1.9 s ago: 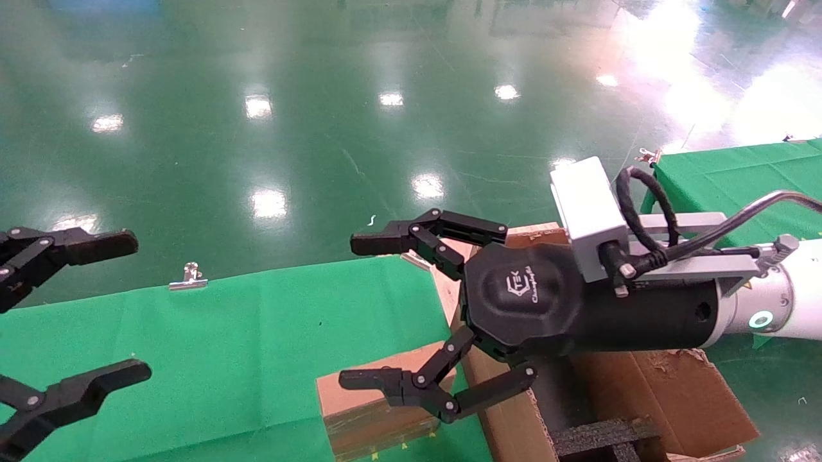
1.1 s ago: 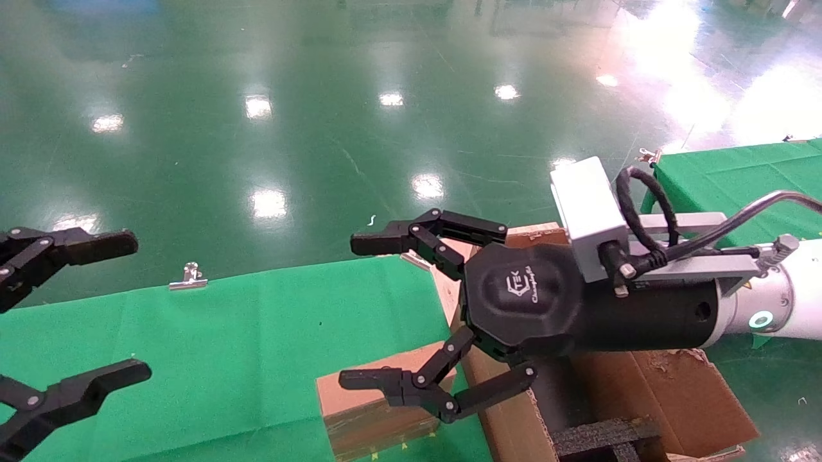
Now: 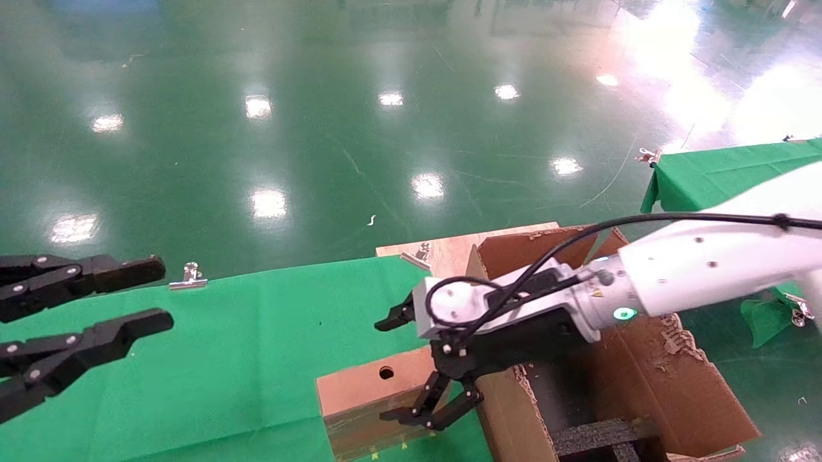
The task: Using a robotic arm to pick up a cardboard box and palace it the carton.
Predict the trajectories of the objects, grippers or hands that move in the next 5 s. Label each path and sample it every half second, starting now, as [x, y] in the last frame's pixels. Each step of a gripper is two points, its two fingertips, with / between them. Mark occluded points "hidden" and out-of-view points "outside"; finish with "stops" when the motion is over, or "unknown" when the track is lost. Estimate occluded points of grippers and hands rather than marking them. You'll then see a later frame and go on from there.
small brown cardboard box: [383, 400] [383, 400] [383, 400] [383, 400] [384, 402] [383, 397] [385, 268] [460, 205] [604, 240] [633, 284] [645, 299]
robot's left gripper: [57, 349]/[51, 290] [63, 326]/[61, 308] [62, 320]/[62, 314] [62, 328]/[60, 306] [54, 356]/[47, 285] [37, 384]/[28, 271] [28, 394]/[20, 267] stops
robot's right gripper: [387, 409]/[381, 338] [405, 410]/[390, 347] [420, 410]/[399, 352] [419, 408]/[399, 354] [412, 403]/[399, 364] [404, 381]/[398, 363] [415, 266]/[412, 249] [493, 200]/[493, 184] [622, 236]/[624, 222] [677, 294]/[681, 281] [670, 293]/[675, 281]

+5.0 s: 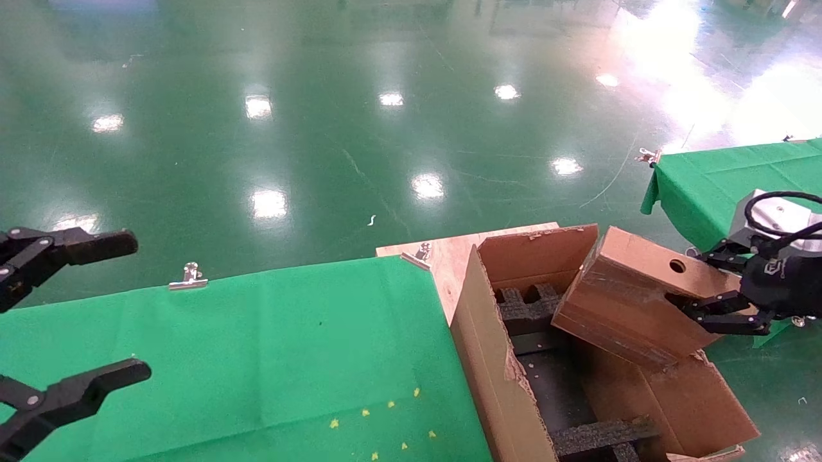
small brown cardboard box: [645, 299] [624, 312] [637, 336] [647, 335] [645, 338] [634, 343] [624, 347] [618, 353] [616, 362] [614, 371] [613, 373]
robot's right gripper: [670, 293]/[675, 281] [645, 306]/[654, 298] [652, 319]/[662, 315] [662, 316]/[674, 313] [654, 319]/[665, 317] [642, 330]/[653, 328] [631, 337]/[641, 335] [628, 335]/[637, 334] [622, 359]/[631, 358] [614, 375]/[622, 374] [611, 378]/[620, 376]

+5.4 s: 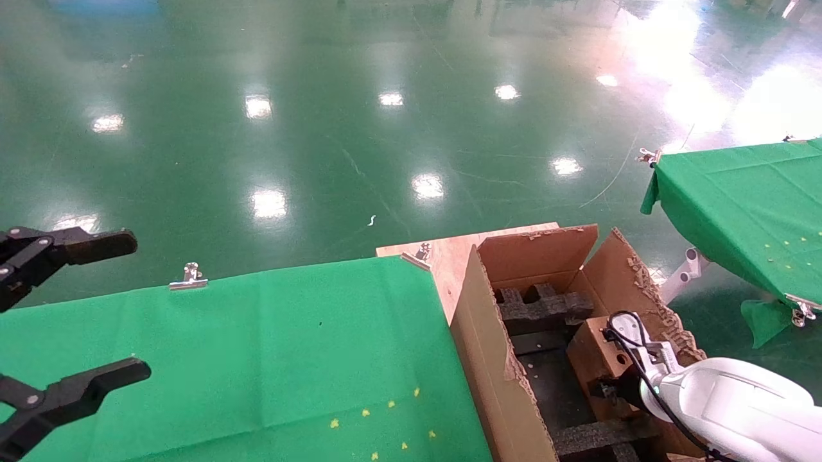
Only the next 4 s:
robot's right gripper: [609, 373]/[623, 370] [595, 341]/[626, 334] [544, 254]/[584, 240] [484, 192]/[525, 174] [485, 198]/[526, 181] [477, 242]/[515, 223] [435, 292]/[468, 266] [378, 329]/[403, 281] [351, 360]/[360, 258]

